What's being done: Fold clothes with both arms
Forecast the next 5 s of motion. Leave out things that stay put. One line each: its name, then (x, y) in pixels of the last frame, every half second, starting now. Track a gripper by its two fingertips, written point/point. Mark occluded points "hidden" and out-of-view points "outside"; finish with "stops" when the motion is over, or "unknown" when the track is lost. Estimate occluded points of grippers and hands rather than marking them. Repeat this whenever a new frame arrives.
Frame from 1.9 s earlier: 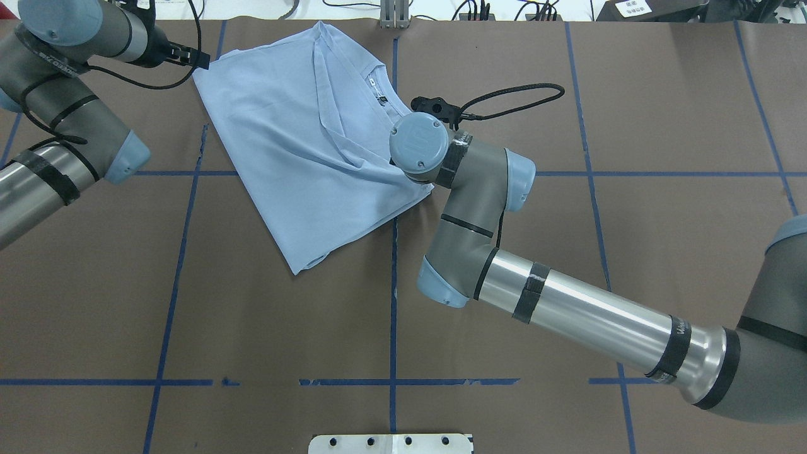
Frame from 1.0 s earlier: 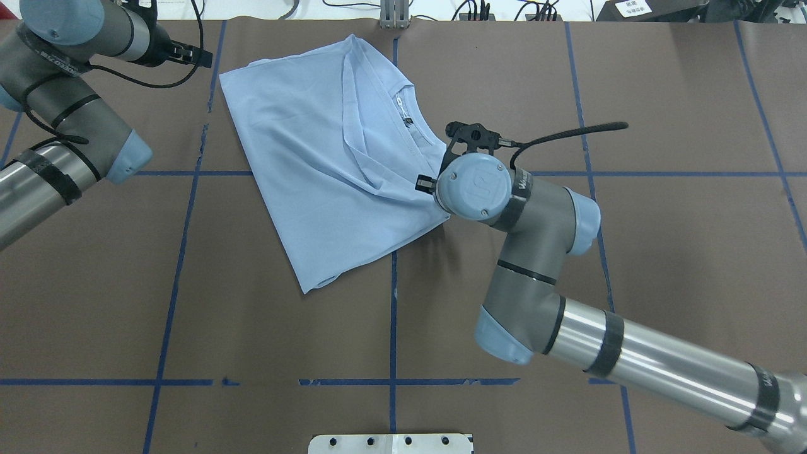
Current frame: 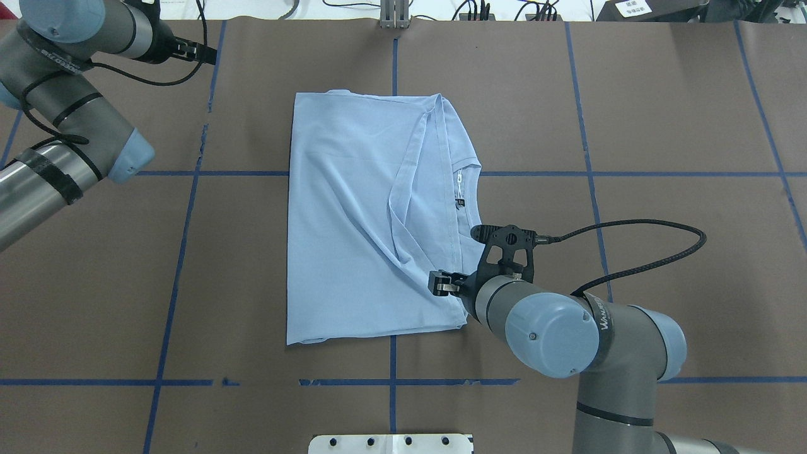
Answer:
robot's right gripper: (439, 276)/(477, 279) (398, 256)/(446, 255) (383, 217)/(416, 216) (384, 211)/(410, 211) (387, 212)/(408, 212) (390, 217)/(404, 216) (396, 217)/(399, 217) (406, 212)/(406, 212) (450, 221)/(450, 221) (458, 224)/(458, 224) (435, 218)/(464, 219)

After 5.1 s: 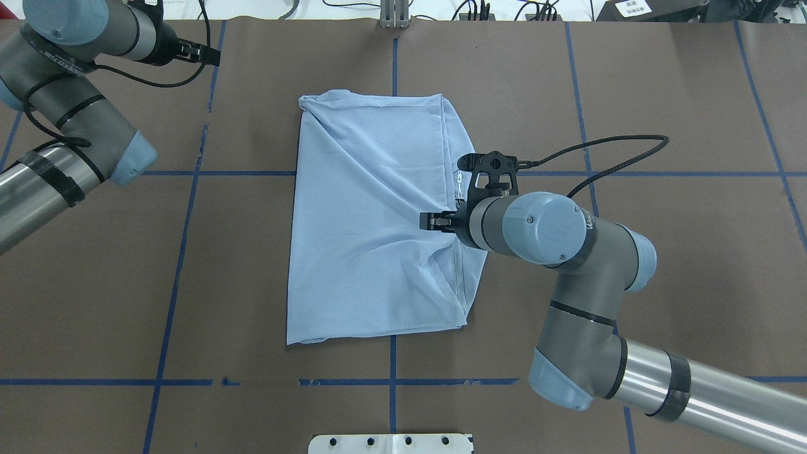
robot's left gripper: (175, 51)/(218, 61) (176, 51)/(218, 61) (178, 53)/(220, 62) (179, 55)/(222, 64) (180, 56)/(222, 64) (181, 57)/(223, 65) (183, 59)/(225, 67) (184, 59)/(226, 67) (202, 72)/(243, 77) (228, 154)/(269, 151) (231, 255)/(272, 247)
robot's right gripper: (431, 221)/(465, 222) (416, 266)/(453, 266) (427, 281)/(452, 281) (432, 291)/(458, 290) (439, 291)/(449, 291) (449, 288)/(449, 288) (467, 305)/(467, 305) (466, 306)/(468, 307) (437, 271)/(480, 277) (448, 257)/(494, 267) (459, 246)/(504, 259)

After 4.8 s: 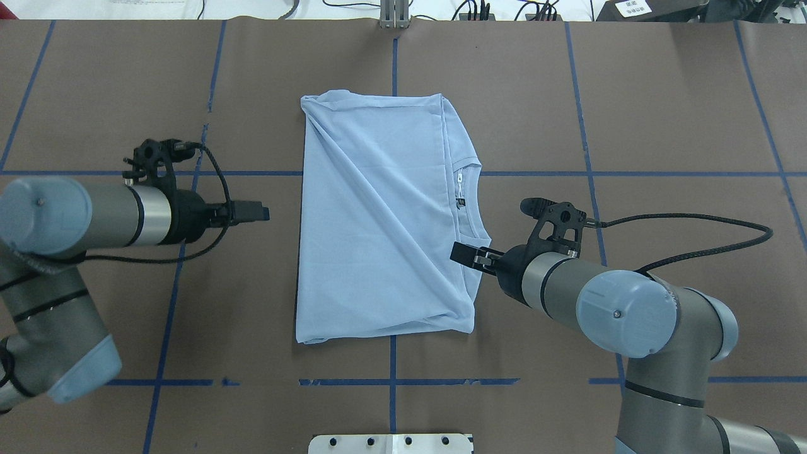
robot's left gripper: (228, 216)/(268, 210) (249, 303)/(293, 293) (290, 333)/(326, 323) (298, 332)/(323, 326) (300, 333)/(323, 327) (313, 329)/(314, 329) stops
robot's right gripper: (457, 250)/(502, 261) (461, 244)/(505, 258) (462, 243)/(506, 257) (462, 243)/(506, 258) (462, 244)/(507, 258) (463, 244)/(506, 261) (453, 264)/(495, 285) (451, 284)/(490, 302) (451, 292)/(486, 307) (447, 293)/(476, 305) (452, 295)/(469, 302)

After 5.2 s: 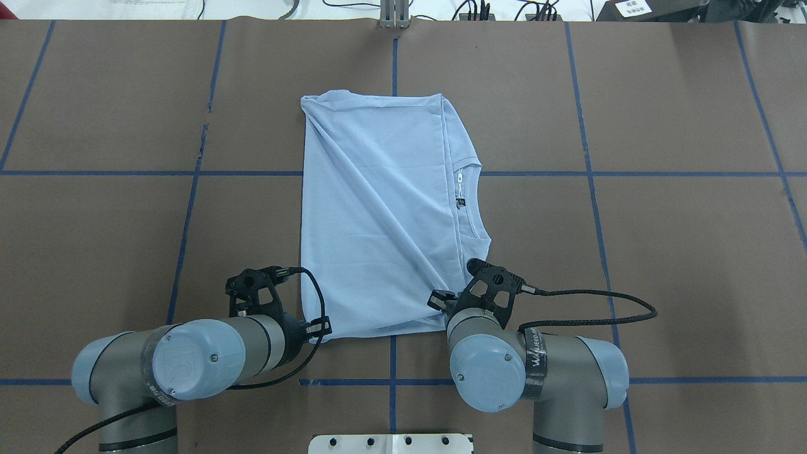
light blue T-shirt: (388, 217) (389, 218) (392, 225) (395, 236) (397, 237) (396, 226) (396, 220) stops
robot's left gripper: (315, 328)/(316, 328) (318, 325)/(318, 325) (307, 332)/(308, 332) (286, 319)/(288, 318) (289, 235)/(290, 235) (302, 184)/(303, 183) (312, 160)/(312, 160) (315, 161)/(316, 161) (304, 158)/(320, 157) (268, 139)/(313, 140) (265, 138)/(310, 139)
robot's right gripper: (457, 297)/(463, 299) (454, 292)/(456, 292) (466, 302)/(467, 303) (480, 310)/(482, 311) (474, 259)/(476, 260) (462, 209)/(463, 210) (448, 183)/(450, 183) (454, 171)/(456, 172) (448, 158)/(467, 167) (413, 167)/(458, 180) (397, 215)/(443, 216)

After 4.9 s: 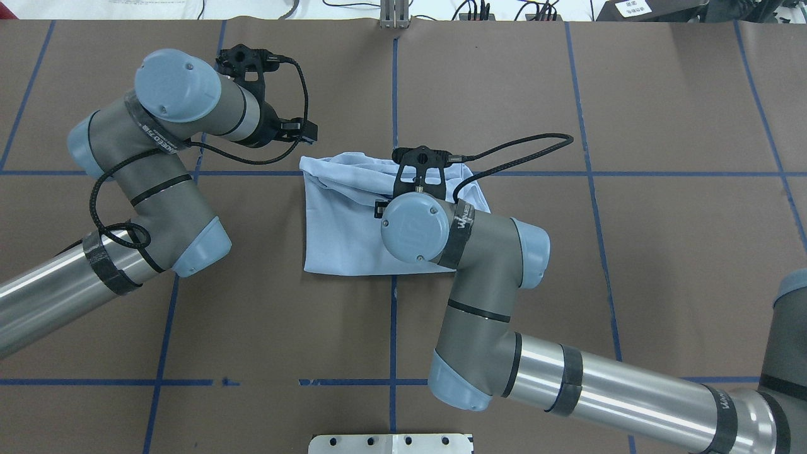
light blue T-shirt: (397, 217) (397, 217) (397, 214) (397, 213) (397, 213) (397, 213) (397, 213) (397, 213) (397, 213) (397, 213) (407, 203)
robot's right gripper: (396, 213)/(442, 215) (410, 207)/(454, 203) (434, 153)/(477, 150) (448, 91)/(492, 88) (414, 105)/(459, 106) (410, 168)/(452, 168) (416, 199)/(450, 197) (420, 208)/(449, 207) (432, 205)/(450, 205) (446, 188)/(447, 188) (458, 145)/(459, 145)

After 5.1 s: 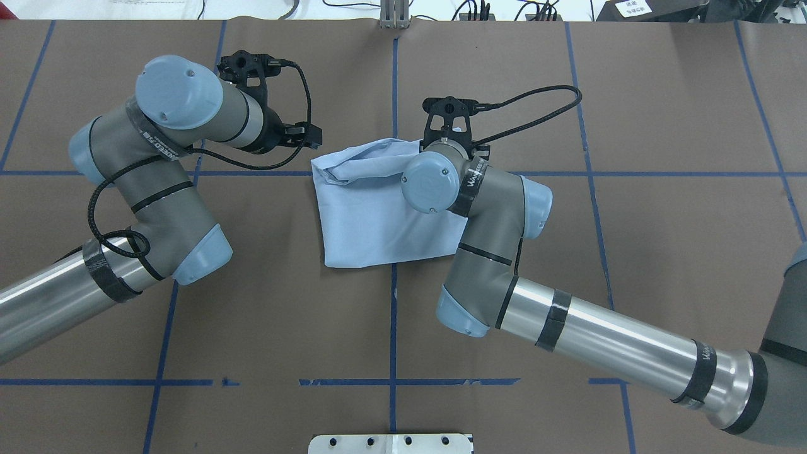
robot's left gripper: (270, 145)/(315, 143) (272, 151)/(317, 149) (307, 181)/(351, 178) (322, 184)/(365, 181) (319, 177)/(362, 174) (297, 140)/(339, 137) (282, 105)/(325, 103) (300, 123)/(343, 123) (314, 152)/(356, 153) (305, 151)/(347, 153) (290, 134)/(332, 136)
robot's right gripper: (459, 142)/(459, 142) (444, 113)/(458, 114) (441, 78)/(485, 80) (444, 77)/(491, 78) (447, 78)/(494, 80) (451, 81)/(497, 83) stops

